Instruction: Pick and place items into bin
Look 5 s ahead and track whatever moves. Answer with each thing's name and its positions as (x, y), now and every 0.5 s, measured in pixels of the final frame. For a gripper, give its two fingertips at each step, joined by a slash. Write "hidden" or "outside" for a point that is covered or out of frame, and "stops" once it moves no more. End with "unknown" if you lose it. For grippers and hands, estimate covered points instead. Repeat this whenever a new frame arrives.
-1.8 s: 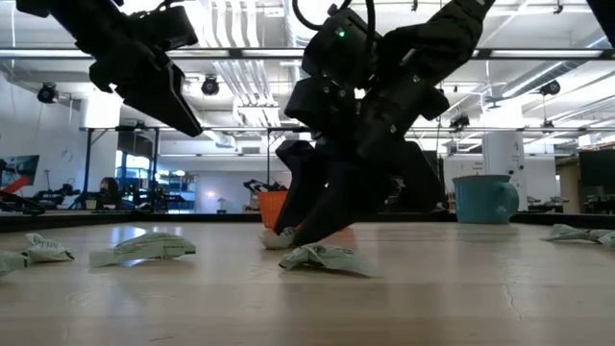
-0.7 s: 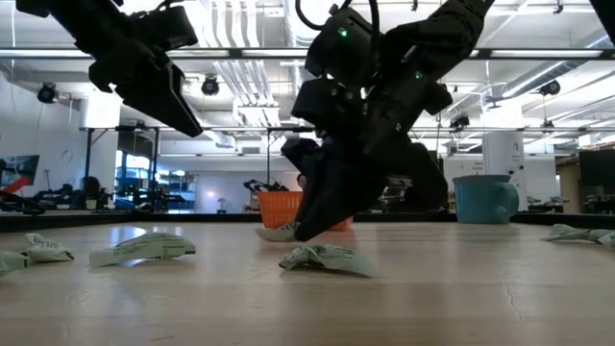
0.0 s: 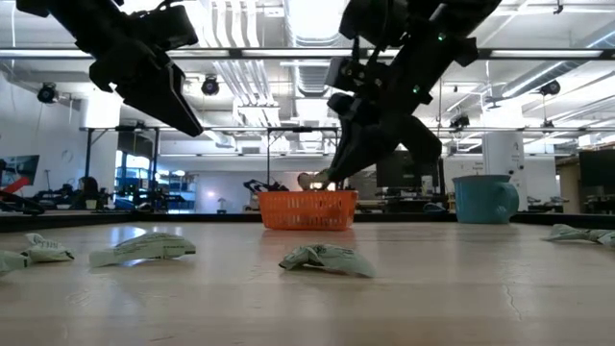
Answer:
crumpled paper scrap: (319, 178) (322, 161) (322, 164) hidden hidden hidden hidden hidden hidden hidden hidden
crumpled paper scrap: (143, 249) (143, 249) (143, 249) (143, 249) (143, 249) (143, 249) (143, 249) (142, 249) (141, 248) (162, 234) (216, 199)
robot's left gripper: (199, 129)/(196, 131) (205, 124)/(202, 125) (206, 123)/(203, 124) (206, 122)/(204, 123) (206, 146)/(200, 144) (204, 159)/(196, 154) (179, 173)/(160, 168) (179, 207)/(164, 210) (159, 246)/(142, 253) (155, 247)/(149, 250) (202, 215)/(201, 216)
robot's right gripper: (333, 178)/(332, 177) (329, 165)/(328, 164) (329, 168)/(329, 168) (331, 172)/(332, 170) (334, 163)/(333, 158) (371, 146)/(366, 145) (392, 129)/(388, 129) stops

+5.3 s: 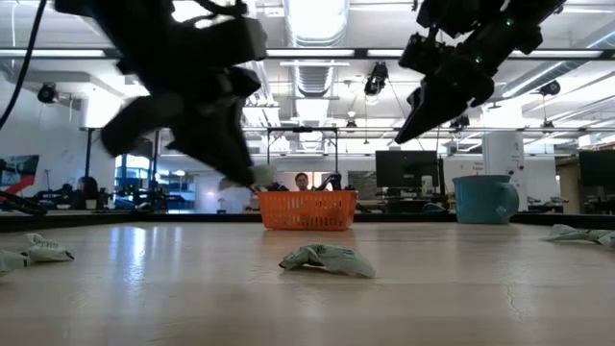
crumpled paper scrap: (248, 178) (279, 159) (295, 158) (304, 167) hidden hidden hidden hidden hidden hidden hidden
robot's left gripper: (250, 178)/(249, 179) (276, 150)/(275, 151) (291, 159)/(291, 159) (301, 169)/(301, 169) (302, 168)/(303, 173) (288, 152)/(288, 158) (256, 149)/(253, 154) (255, 141)/(252, 145) stops
robot's right gripper: (400, 141)/(397, 142) (417, 162)/(416, 164) (420, 162)/(418, 164) (419, 161)/(417, 163) (420, 162)/(418, 164) (451, 171)/(447, 175) (509, 183)/(507, 187) (576, 194)/(576, 197) (598, 194)/(595, 199) (577, 205)/(577, 209) (593, 245)/(592, 239)

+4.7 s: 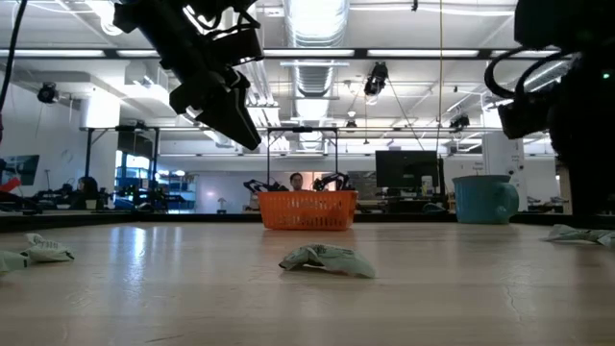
crumpled paper scrap: (576, 234) (576, 234) (548, 224) (477, 177) (408, 129) (368, 119) (344, 121) (335, 138) (323, 161) hidden hidden
robot's left gripper: (255, 141)/(252, 145) (255, 141)/(253, 145) (256, 140)/(253, 144) (256, 140)/(253, 144) (227, 144)/(223, 147) (190, 127)/(185, 125) (171, 135)/(167, 132) (177, 131)/(172, 128) (177, 132)/(173, 129) (180, 132)/(175, 129) (170, 155)/(163, 154)
robot's right gripper: (583, 222)/(584, 222) (593, 245)/(591, 240) (567, 237)/(567, 235) (483, 189)/(483, 188) (403, 127)/(403, 127) (373, 131)/(373, 130) (342, 126)/(342, 126) (337, 123)/(337, 123) (316, 171)/(317, 171) (318, 177)/(320, 176) (341, 152)/(342, 152)

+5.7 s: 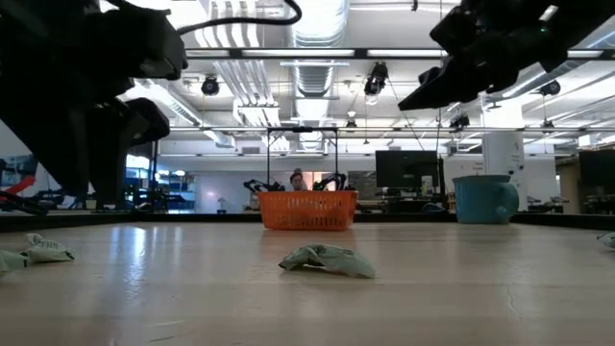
crumpled paper scrap: (46, 250) (44, 251) (43, 253) (37, 251) (66, 232) (194, 169) (263, 161) (294, 167) (296, 171) hidden hidden
robot's left gripper: (112, 196)/(88, 191) (76, 221)/(43, 226) (67, 238)/(33, 246) (59, 246)/(33, 252) (58, 234)/(56, 234) (203, 160)/(202, 161) (256, 154)/(256, 155) (292, 159)/(291, 160) (293, 168)/(292, 168) (297, 163)/(297, 167) (289, 135)/(287, 139)
robot's right gripper: (404, 106)/(398, 108) (412, 98)/(406, 101) (411, 103)/(406, 105) (410, 104)/(406, 106) (410, 104)/(406, 106) (409, 104)/(407, 106) (418, 121)/(415, 124) (431, 144)/(429, 147) (434, 148)/(432, 151) (434, 148)/(432, 152) (442, 112)/(437, 117)

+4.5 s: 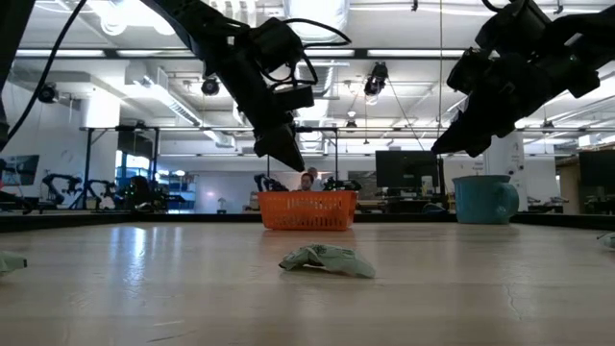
crumpled paper scrap: (609, 240) (609, 240) (609, 240) (609, 240) (609, 240) (609, 240) (609, 240) (608, 240) (594, 230) (571, 213) (478, 147)
robot's left gripper: (297, 163)/(297, 167) (289, 135)/(287, 139) (249, 131)/(239, 134) (231, 137)/(221, 139) (228, 132)/(218, 134) (229, 131)/(220, 133) stops
robot's right gripper: (434, 148)/(432, 152) (442, 112)/(437, 117) (515, 94)/(505, 103) outside/(603, 123) outside outside outside outside/(613, 237) outside (577, 221)/(575, 220) (469, 149)/(469, 148)

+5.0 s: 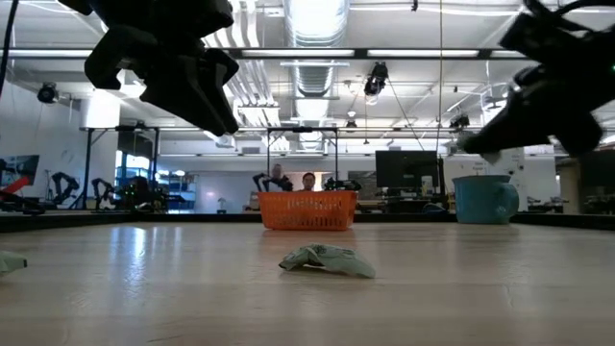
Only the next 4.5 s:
crumpled paper scrap: (478, 147) (397, 136) (370, 129) (347, 138) (329, 170) hidden hidden hidden hidden hidden
robot's left gripper: (232, 128)/(223, 131) (232, 128)/(223, 130) (228, 126)/(219, 127) (239, 130)/(232, 130) (239, 139)/(231, 140) (238, 140)/(231, 140) (224, 131)/(214, 130) (181, 103)/(161, 95) (66, 108)/(7, 91) (37, 175)/outside
robot's right gripper: (469, 149)/(469, 148) (393, 140)/(393, 139) (360, 141)/(360, 141) (341, 135)/(341, 135) (318, 174)/(319, 174) (319, 176)/(322, 175) (345, 136)/(346, 138) (396, 120)/(391, 123) (411, 119)/(406, 123) (413, 121)/(407, 125)

